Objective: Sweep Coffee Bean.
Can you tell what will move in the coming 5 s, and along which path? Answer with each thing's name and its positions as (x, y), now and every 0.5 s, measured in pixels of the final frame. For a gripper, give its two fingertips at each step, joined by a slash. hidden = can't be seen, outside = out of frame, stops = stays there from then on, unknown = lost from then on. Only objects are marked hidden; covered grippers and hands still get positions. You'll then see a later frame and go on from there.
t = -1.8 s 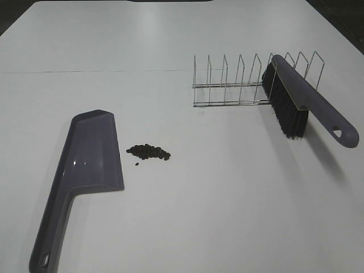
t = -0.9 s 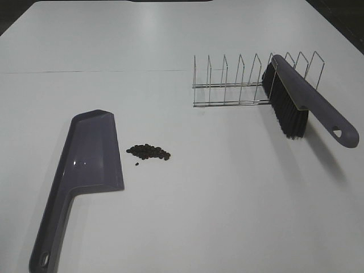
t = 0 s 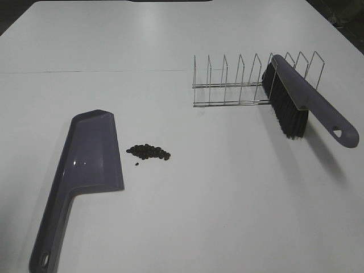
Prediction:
gray dustpan: (81, 176) (81, 176) (81, 176) (81, 176) (81, 176) (77, 177) (71, 178) (70, 174) (74, 156) (76, 148) (75, 152)
left gripper: outside (1, 215)/(6, 204) (9, 214)/(49, 204) (30, 219)/(81, 212) (44, 221)/(83, 217) (37, 218)/(68, 217) (23, 215)/(49, 219) (16, 207)/(37, 214) (17, 180)/(37, 190) (16, 168)/(34, 178) (13, 171)/(31, 182)
right gripper: outside outside outside outside outside outside outside outside outside (340, 72)/(363, 66) (296, 78)/(332, 72)

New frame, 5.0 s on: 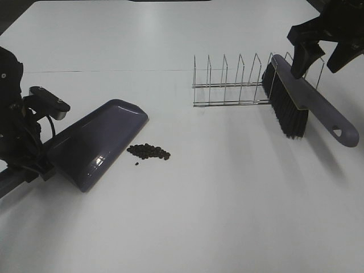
gray dustpan: (75, 152) (75, 153) (75, 154) (75, 154) (74, 155) (74, 156) (76, 162) (78, 167) (78, 168) (79, 170) (79, 172)
gray brush with black bristles: (303, 101) (303, 101) (301, 101) (311, 83) (317, 88) (312, 125) (290, 153) (250, 158) (220, 163) (189, 172) (152, 144)
dark coffee beans: (148, 152) (148, 152) (148, 152) (148, 152) (148, 152) (148, 152) (148, 152) (148, 152) (148, 152) (146, 152) (115, 157)
left gripper: (13, 171)/(31, 182) (13, 172)/(31, 183) (12, 174)/(30, 184) (11, 174)/(29, 185) (11, 174)/(28, 185) (10, 175)/(27, 186) (15, 181)/(31, 192) (19, 187)/(36, 198) (20, 188)/(36, 199) (21, 190)/(38, 201) (23, 192)/(40, 203)
right gripper: (296, 78)/(332, 72) (284, 86)/(314, 80) (283, 93)/(307, 87) (297, 81)/(316, 72) (300, 87)/(320, 77) (291, 119)/(314, 111) (265, 142)/(289, 135) (224, 146)/(246, 139) (194, 151)/(216, 143) (165, 161)/(187, 153) (133, 132)/(156, 125)

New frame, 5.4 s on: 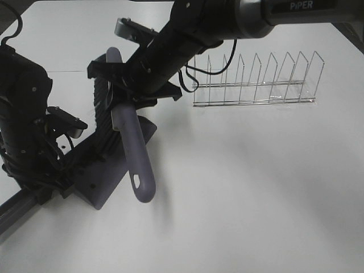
gray dustpan: (80, 173) (76, 170) (65, 164) (62, 161) (63, 160) (63, 159) (64, 158) (64, 158) (64, 158) (65, 160) (67, 157)
gray brush with black bristles: (122, 121) (174, 73) (241, 71) (274, 91) (295, 115) (315, 137) (308, 117) (302, 100) (297, 93) (294, 95) (293, 96)
dark coffee beans: (90, 161) (90, 151) (72, 141) (67, 138) (68, 137) (69, 137) (70, 136) (70, 136) (70, 136) (69, 139) (72, 136)
left gripper: (24, 193)/(42, 204) (21, 193)/(40, 203) (15, 194)/(36, 200) (14, 194)/(37, 198) (16, 194)/(39, 198) (18, 193)/(42, 197) (19, 193)/(42, 196) (19, 192)/(43, 195) (20, 192)/(43, 196) (20, 194)/(44, 198) (24, 191)/(48, 194)
right gripper: (109, 109)/(131, 104) (156, 61)/(180, 54) (213, 64)/(240, 51) (247, 85)/(274, 72) (273, 108)/(298, 97) (297, 128)/(321, 120) (291, 108)/(313, 101) (286, 92)/(307, 86) (282, 85)/(308, 79) (279, 85)/(319, 80) (289, 65)/(339, 60)

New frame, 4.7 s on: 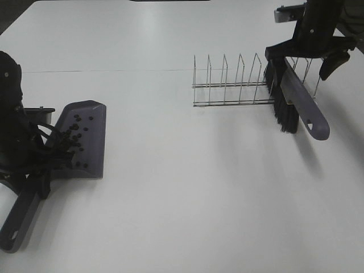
gray dustpan: (65, 161) (68, 155) (75, 146) (84, 137) (88, 138) stops
dark coffee beans: (69, 140) (74, 134) (80, 126) (88, 121) (90, 125) stops
left gripper: (20, 195)/(44, 198) (26, 189)/(50, 192) (35, 180)/(58, 182) (46, 171)/(69, 173) (44, 164)/(81, 163) (20, 122)/(61, 116) (0, 77)/(0, 71) outside outside outside outside
right gripper: (278, 85)/(322, 80) (295, 55)/(348, 50) (317, 61)/(363, 57) (346, 115)/(363, 111) (363, 138)/(363, 134) outside outside outside outside outside outside

